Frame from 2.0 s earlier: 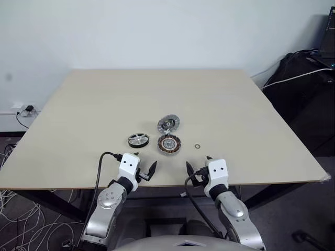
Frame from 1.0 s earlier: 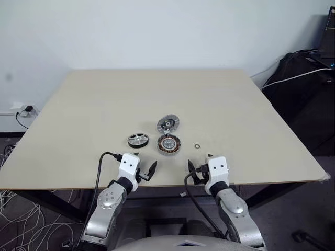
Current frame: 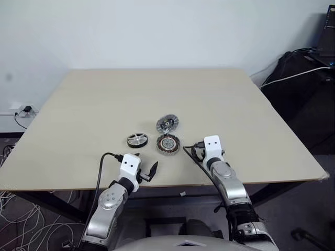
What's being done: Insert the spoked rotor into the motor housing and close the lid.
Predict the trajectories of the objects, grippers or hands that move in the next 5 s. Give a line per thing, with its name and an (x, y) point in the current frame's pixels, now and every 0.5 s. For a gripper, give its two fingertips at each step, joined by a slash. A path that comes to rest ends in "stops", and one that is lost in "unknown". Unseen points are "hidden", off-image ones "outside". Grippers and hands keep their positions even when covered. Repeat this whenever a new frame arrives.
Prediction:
right gripper: (193, 148)/(210, 147) (191, 146)/(205, 146) (191, 145)/(200, 144) (191, 145)/(198, 144) (192, 145)/(196, 144) (194, 146)/(198, 145) (195, 146)/(198, 145) (184, 138)/(186, 138) (170, 140)/(173, 139) (164, 142)/(167, 141) (165, 142)/(168, 141)

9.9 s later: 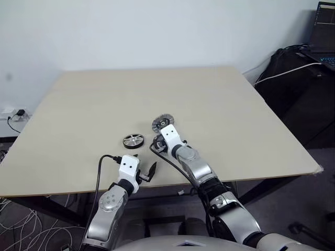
spoked rotor: (133, 141) (133, 141) (133, 141) (135, 140) (135, 140) (137, 140) (137, 139) (138, 138) (154, 139) (171, 141) (168, 140)
left gripper: (138, 154)/(157, 162) (137, 154)/(156, 161) (133, 152)/(153, 157) (129, 148)/(142, 141) (137, 148)/(144, 140) (137, 146)/(141, 139) (136, 144)/(139, 139) (135, 142)/(137, 138) (149, 144)/(151, 139) (164, 146)/(167, 142) (161, 145)/(164, 141)
right gripper: (162, 142)/(165, 141) (162, 140)/(165, 139) (166, 138)/(169, 136) (177, 146)/(179, 145) (180, 156)/(181, 155) (181, 157)/(182, 156) (182, 157)/(184, 156) (184, 157)/(186, 156) (183, 158)/(185, 157) stops

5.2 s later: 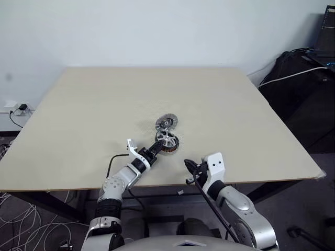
spoked rotor: (166, 140) (169, 140) (172, 139) (173, 140) (174, 142) (174, 142) (174, 142) (174, 142) (172, 142) (171, 141) (168, 140)
left gripper: (160, 144)/(163, 140) (164, 143)/(165, 138) (166, 139)/(166, 133) (164, 138)/(164, 133) (162, 143)/(161, 140) (154, 148)/(153, 146) (154, 148)/(152, 146) (155, 148)/(153, 147) stops
right gripper: (184, 161)/(186, 159) (184, 160)/(186, 159) (185, 159)/(186, 158) (185, 158)/(187, 157) (187, 150)/(189, 149) (191, 137)/(193, 136) (176, 143)/(178, 141) (176, 143)/(178, 141) (175, 142)/(177, 141) (173, 142)/(175, 140) (170, 141)/(173, 139)

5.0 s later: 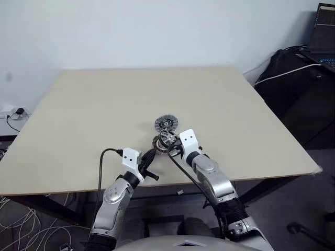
motor housing with copper coils: (164, 145) (164, 145) (165, 145) (165, 145) (164, 145) (165, 145) (166, 145) (166, 145) (166, 145) (169, 143) (174, 141)
round gray motor lid: (166, 123) (167, 124) (168, 124) (168, 124) (167, 124) (169, 124) (169, 124) (169, 124) (171, 124) (179, 127) (192, 130)
right gripper: (171, 141)/(173, 140) (169, 141)/(171, 140) (168, 142)/(170, 140) (165, 139)/(167, 138) (163, 143)/(165, 141) (167, 147)/(170, 143) (167, 150)/(172, 141) (166, 153)/(173, 140) (165, 152)/(172, 137) (167, 151)/(174, 135) (170, 149)/(180, 134)

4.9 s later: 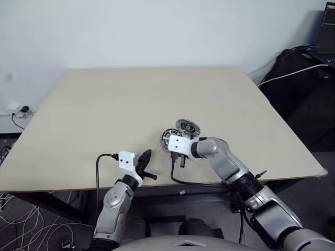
spoked rotor: (172, 139) (184, 140) (189, 147) (180, 147) hidden (177, 150) (177, 150) (177, 150) (176, 149) hidden hidden
motor housing with copper coils: (172, 141) (182, 143) (189, 149) (180, 149) (177, 150) stops
round gray motor lid: (188, 128) (207, 138) (211, 147) (200, 141) (193, 140) (194, 141) (194, 141) (192, 141) (185, 142) (176, 148) (177, 147)
right gripper: (169, 149)/(178, 133) (176, 151)/(187, 134) (181, 157)/(187, 138) (165, 154)/(174, 134) (159, 142)/(173, 124) (188, 117)/(204, 107) (218, 138)/(236, 131) (192, 146)/(209, 139) (182, 145)/(198, 138) (174, 143)/(190, 136) (182, 136)/(196, 131)

